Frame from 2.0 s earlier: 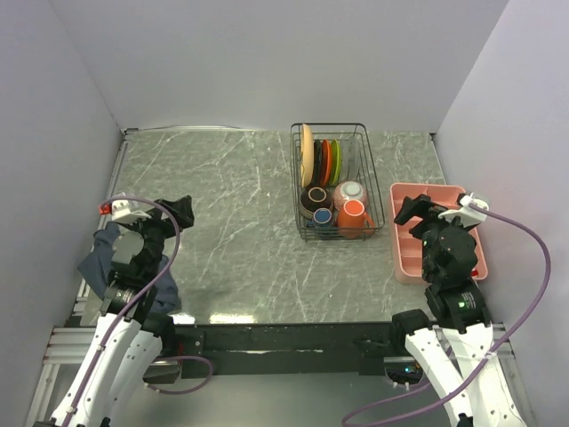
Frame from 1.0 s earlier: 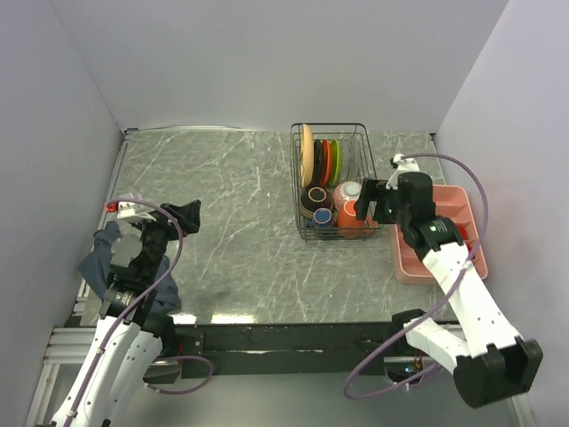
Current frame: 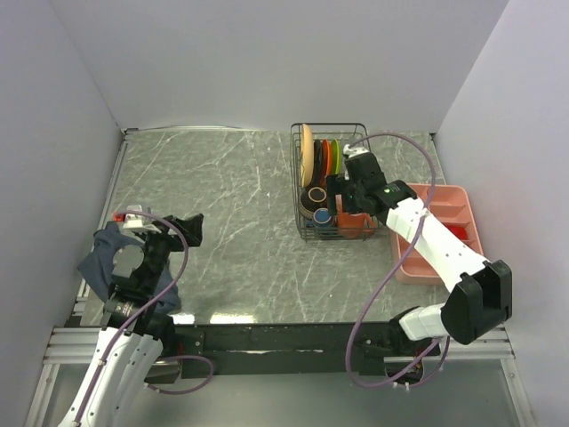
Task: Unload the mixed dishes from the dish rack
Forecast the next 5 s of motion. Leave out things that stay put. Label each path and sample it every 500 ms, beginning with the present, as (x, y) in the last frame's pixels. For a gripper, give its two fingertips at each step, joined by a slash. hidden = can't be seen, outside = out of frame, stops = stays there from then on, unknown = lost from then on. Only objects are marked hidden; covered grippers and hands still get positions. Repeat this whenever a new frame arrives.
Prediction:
dark blue mug: (322, 220) (322, 220) (322, 220) (322, 220) (322, 219) (322, 218) (321, 211) (312, 199) (299, 200) (294, 199) (290, 199)
robot's left gripper: (172, 216)/(200, 214) (174, 215)/(202, 214) (176, 215)/(204, 215) (179, 216)/(206, 216) (179, 216)/(207, 216) (181, 216)/(208, 216) (191, 219)/(217, 221) (213, 208)/(235, 210) (252, 204)/(270, 214) (273, 201)/(286, 214) (283, 202)/(290, 211)
robot's right gripper: (331, 208)/(361, 204) (307, 211)/(336, 206) (308, 216)/(335, 212) (311, 221)/(336, 217) (313, 219)/(335, 216) (313, 210)/(335, 209) (317, 199)/(340, 198) (313, 190)/(333, 192) (300, 190)/(311, 196) (293, 188)/(299, 197) (293, 186)/(297, 196)

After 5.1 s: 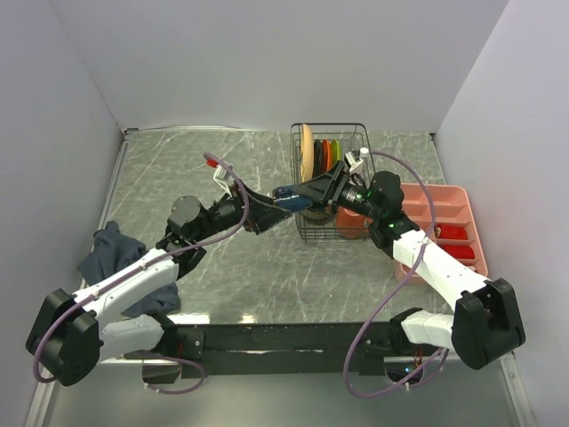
dark blue mug: (290, 198) (291, 203) (289, 207) (250, 186) (199, 171) (157, 173) (143, 173) (140, 176) (140, 176) (140, 176) hidden
robot's left gripper: (285, 204)/(291, 212) (289, 211)/(292, 213) (287, 213)/(287, 213) (264, 200)/(264, 200) (199, 173)/(199, 173) (158, 168)/(158, 167) (148, 170)/(149, 170) (143, 173)/(150, 170) (132, 172)/(156, 159) (140, 158)/(167, 146) (184, 172)/(213, 173)
robot's right gripper: (293, 187)/(296, 197) (294, 190)/(296, 201) (293, 192)/(294, 203) (308, 194)/(318, 206) (324, 203)/(347, 208) (333, 218)/(359, 220) (336, 218)/(364, 218) (338, 217)/(366, 217) (338, 216)/(367, 217) (335, 213)/(363, 213) (339, 208)/(369, 207)

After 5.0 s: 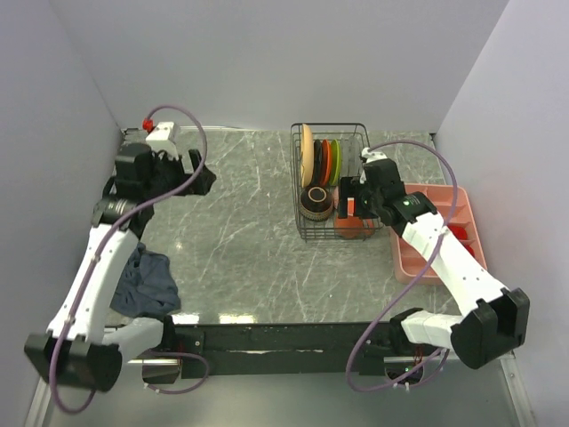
orange mug: (354, 219) (354, 219) (353, 219) (350, 218) (346, 214) (341, 203) (329, 198) (314, 198) (305, 198) (302, 202) (297, 205)
robot's left gripper: (184, 174)/(214, 175) (190, 227)/(217, 228) (197, 227)/(224, 231) (201, 227)/(228, 231) (201, 227)/(228, 232) (210, 226)/(235, 230) (238, 205)/(258, 209) (273, 201)/(288, 207) (295, 207)/(303, 210) (299, 206)/(300, 207) (297, 208)/(298, 209)
robot's right gripper: (339, 209)/(370, 207) (337, 207)/(366, 203) (336, 217)/(364, 212) (335, 220)/(359, 214) (333, 214)/(357, 208) (331, 202)/(355, 200) (324, 190)/(346, 195) (312, 192)/(324, 202) (307, 190)/(312, 200) (305, 193)/(308, 204) (304, 197)/(306, 208)

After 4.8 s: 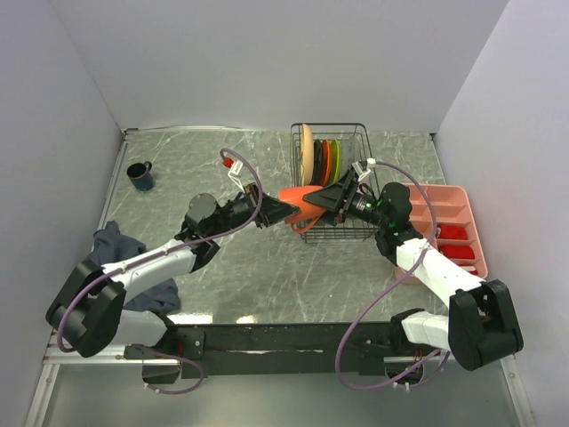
orange mug: (300, 205) (291, 206) (253, 186) (193, 161) (166, 170) (161, 173) (161, 170) (160, 167) hidden (160, 166) (160, 166)
robot's left gripper: (298, 208)/(299, 208) (289, 206)/(290, 206) (254, 178)/(255, 178) (198, 156)/(200, 155) (175, 163)/(178, 162) (171, 167)/(173, 166) (164, 162)/(182, 159) (161, 136)/(191, 131) (189, 183)/(219, 186) (179, 214)/(209, 217) (183, 220)/(212, 223)
robot's right gripper: (305, 196)/(306, 207) (309, 199)/(314, 209) (317, 200)/(332, 205) (332, 217)/(355, 218) (333, 218)/(358, 219) (332, 217)/(357, 220) (332, 217)/(357, 219) (336, 212)/(362, 214) (344, 196)/(373, 196) (338, 187)/(366, 185) (347, 200)/(373, 185)

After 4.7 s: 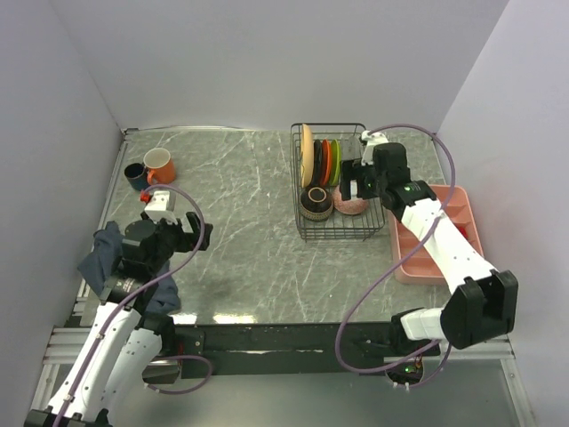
robot's right gripper: (341, 188)/(370, 183) (348, 203)/(370, 184) (340, 214)/(356, 191) (338, 212)/(354, 189) (339, 211)/(354, 189) (339, 210)/(354, 189) (338, 211)/(353, 192) (334, 209)/(348, 192) (335, 215)/(350, 194) (338, 214)/(353, 192) (340, 212)/(354, 192)

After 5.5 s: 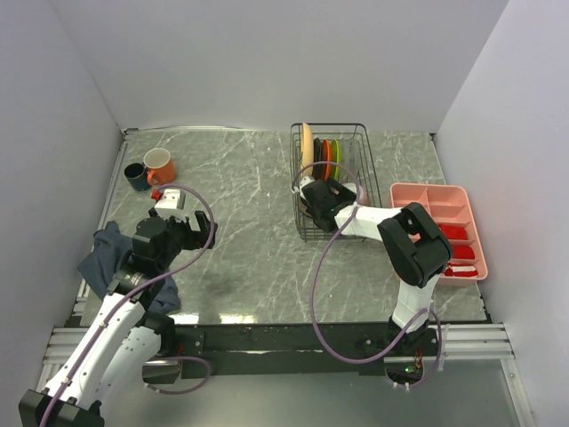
robot's left gripper: (186, 221)/(216, 224) (186, 221)/(216, 224) (186, 221)/(216, 223) (186, 221)/(216, 223) (186, 221)/(216, 224) (186, 221)/(216, 223) (186, 221)/(216, 223) (186, 221)/(216, 223) (187, 221)/(216, 224) (194, 222)/(222, 226) (218, 213)/(243, 216)
robot's right gripper: (340, 212)/(354, 193) (340, 212)/(352, 193) (340, 212)/(351, 194) (339, 214)/(350, 196) (336, 213)/(349, 195) (337, 210)/(352, 194) (337, 207)/(355, 193) (340, 203)/(360, 192) (334, 204)/(354, 193) (333, 196)/(355, 189) (332, 187)/(354, 183)

